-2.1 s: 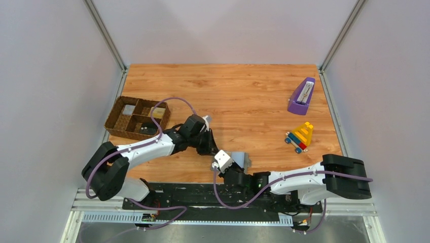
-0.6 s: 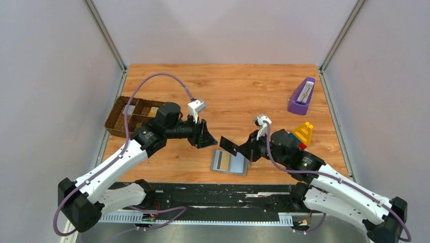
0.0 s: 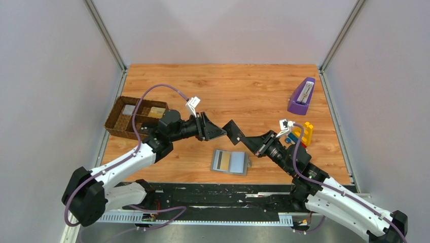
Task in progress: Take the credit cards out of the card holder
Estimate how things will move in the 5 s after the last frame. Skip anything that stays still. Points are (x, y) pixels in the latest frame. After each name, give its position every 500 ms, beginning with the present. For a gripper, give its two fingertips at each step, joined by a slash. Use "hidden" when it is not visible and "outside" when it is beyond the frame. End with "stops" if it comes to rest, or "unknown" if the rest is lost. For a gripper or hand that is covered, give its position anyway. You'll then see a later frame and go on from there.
black credit card: (233, 132) (232, 141) (230, 150) (227, 160) (225, 165) (224, 166) (225, 158) (226, 143) (226, 128) (230, 122) (230, 121)
robot's left gripper: (221, 132)/(226, 132) (228, 130)/(228, 130) (229, 145)/(229, 145) (226, 154)/(226, 154) (226, 159)/(226, 159) (225, 160)/(225, 160) (225, 160)/(225, 160) (217, 141)/(220, 143) (211, 133)/(214, 131) (217, 125)/(219, 123) (223, 125)/(223, 124)
robot's right gripper: (241, 138)/(241, 138) (237, 145)/(238, 145) (239, 149)/(245, 145) (232, 153)/(237, 149) (230, 153)/(233, 151) (230, 155)/(231, 154) (229, 154)/(229, 154) (231, 141)/(231, 141) (237, 125)/(237, 125) (242, 120)/(242, 120) (242, 121)/(242, 121)

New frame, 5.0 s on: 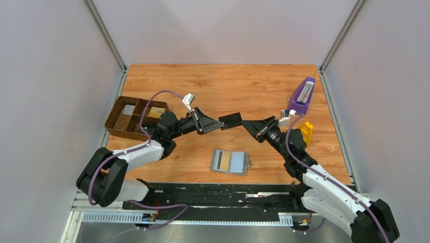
black credit card: (230, 121) (218, 115) (188, 119) (163, 123) (153, 125) (151, 123) (150, 125) stops
robot's left gripper: (223, 124)/(223, 124) (212, 117)/(212, 117) (179, 117)/(179, 117) (159, 126)/(159, 126) (148, 123)/(148, 123) (145, 120)/(145, 120) (146, 122)/(146, 122) (148, 124)/(148, 124) (148, 126)/(149, 126) (144, 124)/(147, 123) (143, 120)/(148, 118)
robot's right gripper: (242, 121)/(242, 121) (243, 129)/(244, 131) (241, 139)/(248, 139) (241, 151)/(248, 147) (240, 153)/(248, 149) (240, 153)/(249, 148) (240, 152)/(249, 146) (240, 151)/(250, 146) (240, 150)/(250, 145) (240, 149)/(251, 144) (241, 145)/(254, 143)

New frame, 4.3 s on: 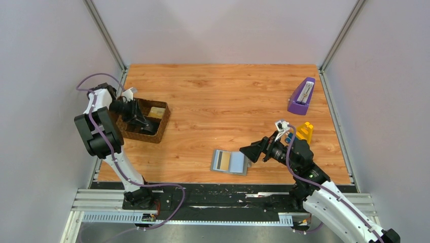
robot's left gripper: (145, 125)/(148, 124) (143, 123)/(147, 121) (144, 110)/(159, 108) (160, 114)/(174, 114) (185, 145)/(197, 145) (203, 152)/(216, 153) (209, 160)/(218, 160) (216, 162)/(218, 162) stops
robot's right gripper: (240, 149)/(250, 144) (241, 147)/(252, 144) (244, 144)/(257, 144) (241, 151)/(250, 153) (232, 160)/(238, 163) (228, 157)/(231, 158) stops

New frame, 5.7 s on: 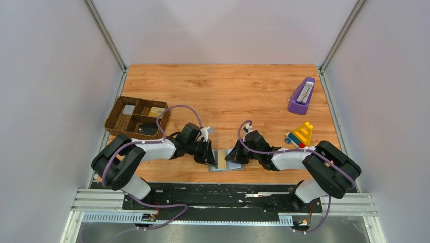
gold card with black stripe: (221, 159) (222, 159) (222, 159) (223, 159) (227, 159) (229, 153) hidden hidden hidden (217, 147) (218, 146)
robot's left gripper: (216, 165)/(217, 165) (213, 164)/(214, 164) (214, 165)/(215, 165) (215, 165)/(215, 165) (215, 165)/(216, 165) (216, 155)/(221, 155) (204, 142)/(217, 140) (206, 144)/(217, 140) (210, 150)/(217, 145) (214, 148)/(214, 148) (215, 146)/(215, 146)
robot's right gripper: (225, 158)/(225, 158) (225, 158)/(226, 159) (224, 158)/(226, 159) (227, 158)/(227, 158) (231, 155)/(231, 155) (232, 150)/(232, 150) (229, 149)/(229, 149) (223, 151)/(223, 151) (219, 151)/(219, 151) (216, 154)/(217, 154) (222, 161)/(236, 146)

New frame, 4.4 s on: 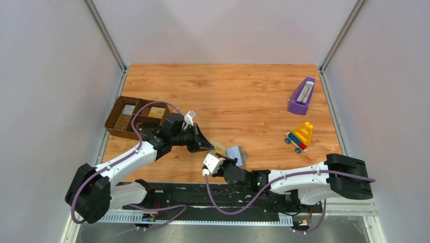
gold card with black stripe: (217, 147) (218, 146) (219, 145) (184, 115) (155, 104) (152, 108) (155, 108) stops
robot's left gripper: (214, 148)/(214, 148) (215, 146)/(215, 146) (214, 146)/(214, 146) (183, 117)/(183, 117) (146, 103)/(146, 103) (149, 110)/(149, 110) (153, 109)/(153, 109) (156, 108)/(156, 108) (155, 110)/(156, 109) (153, 110)/(156, 108) (150, 110)/(155, 108)
robot's right gripper: (217, 154)/(217, 154) (219, 162)/(233, 147) (228, 161)/(241, 148) (221, 168)/(233, 154) (221, 170)/(232, 155) (221, 169)/(232, 154) (221, 167)/(233, 153) (221, 166)/(233, 151) stops

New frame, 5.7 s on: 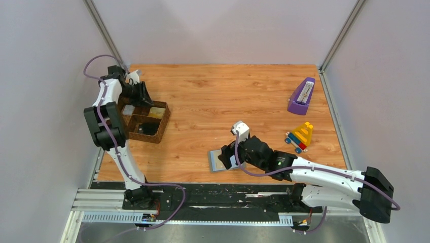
tan gold credit card: (220, 160) (220, 160) (220, 160) hidden hidden hidden hidden hidden hidden hidden (232, 161)
robot's left gripper: (150, 106)/(155, 104) (167, 102)/(172, 101) (188, 130)/(192, 130) (183, 128)/(188, 129) (185, 130)/(190, 132) (197, 141)/(201, 141) (215, 149)/(217, 150) (222, 153)/(223, 153) (224, 156)/(226, 156) (225, 159)/(227, 159) (228, 157)/(229, 157)
robot's right gripper: (219, 157)/(233, 146) (221, 159)/(231, 155) (213, 159)/(227, 156) (214, 160)/(227, 158) (215, 161)/(226, 159) (216, 162)/(225, 161) (218, 163)/(226, 162) (217, 163)/(225, 161) (216, 162)/(227, 160) (223, 160)/(233, 159) (227, 157)/(232, 156)

